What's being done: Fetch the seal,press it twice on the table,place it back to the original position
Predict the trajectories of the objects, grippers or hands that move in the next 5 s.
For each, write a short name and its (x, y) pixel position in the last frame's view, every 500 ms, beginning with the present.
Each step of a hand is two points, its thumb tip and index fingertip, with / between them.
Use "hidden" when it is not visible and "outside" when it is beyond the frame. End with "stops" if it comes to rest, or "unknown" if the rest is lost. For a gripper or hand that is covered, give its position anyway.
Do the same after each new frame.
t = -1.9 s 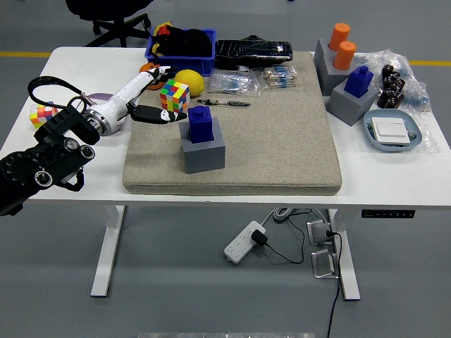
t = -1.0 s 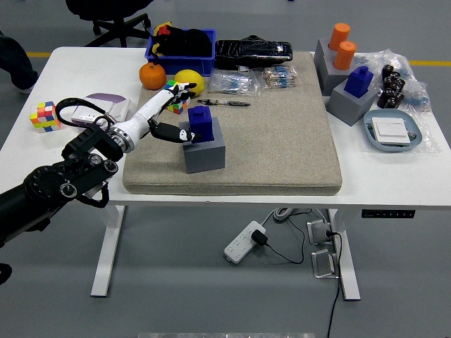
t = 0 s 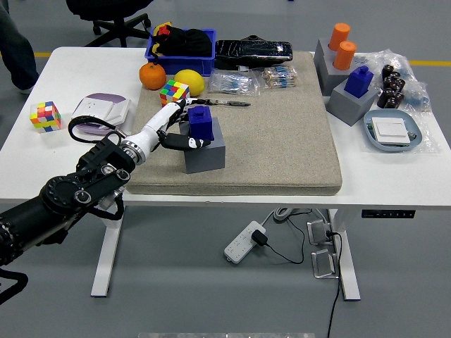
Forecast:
blue seal block: (201, 125) (201, 125) (199, 123) (199, 119) (181, 104) (153, 114) (152, 128) (155, 135) (153, 144) (153, 149) (155, 147)
white and black robot hand: (210, 142)/(202, 100) (209, 136)/(200, 103) (207, 131)/(202, 101) (208, 126)/(204, 97) (189, 112)/(187, 81) (160, 122)/(158, 93) (159, 136)/(157, 108) (162, 142)/(158, 116) (161, 150)/(157, 124) (162, 155)/(155, 131) (163, 154)/(157, 129)

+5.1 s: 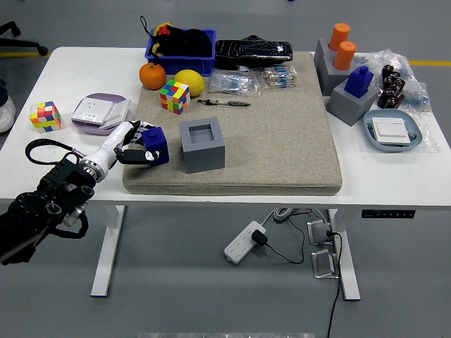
blue seal block: (156, 146) (152, 109) (181, 96) (205, 111) (194, 118) (199, 123) (203, 122) (204, 123) (203, 123) (201, 124) (198, 122)
white and black robot hand: (163, 154)/(158, 128) (159, 119)/(154, 89) (187, 108)/(185, 76) (212, 121)/(209, 90) (201, 129)/(197, 99) (206, 132)/(202, 102) (209, 132)/(205, 102) (209, 134)/(204, 104) (208, 133)/(204, 103) (208, 136)/(204, 103) (211, 134)/(201, 101)

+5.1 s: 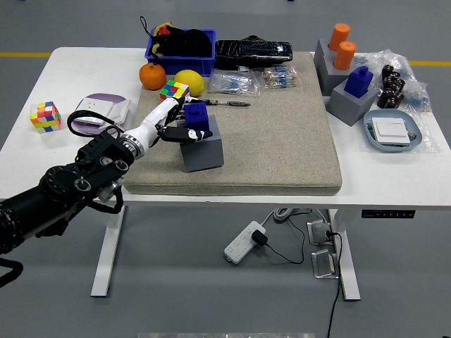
white and black robot hand: (212, 134)/(200, 101) (213, 132)/(202, 100) (213, 131)/(205, 101) (211, 127)/(204, 96) (180, 105)/(166, 71) (125, 83)/(102, 53) (68, 91)/(36, 65) (66, 94)/(32, 67) (64, 90)/(30, 61) stops

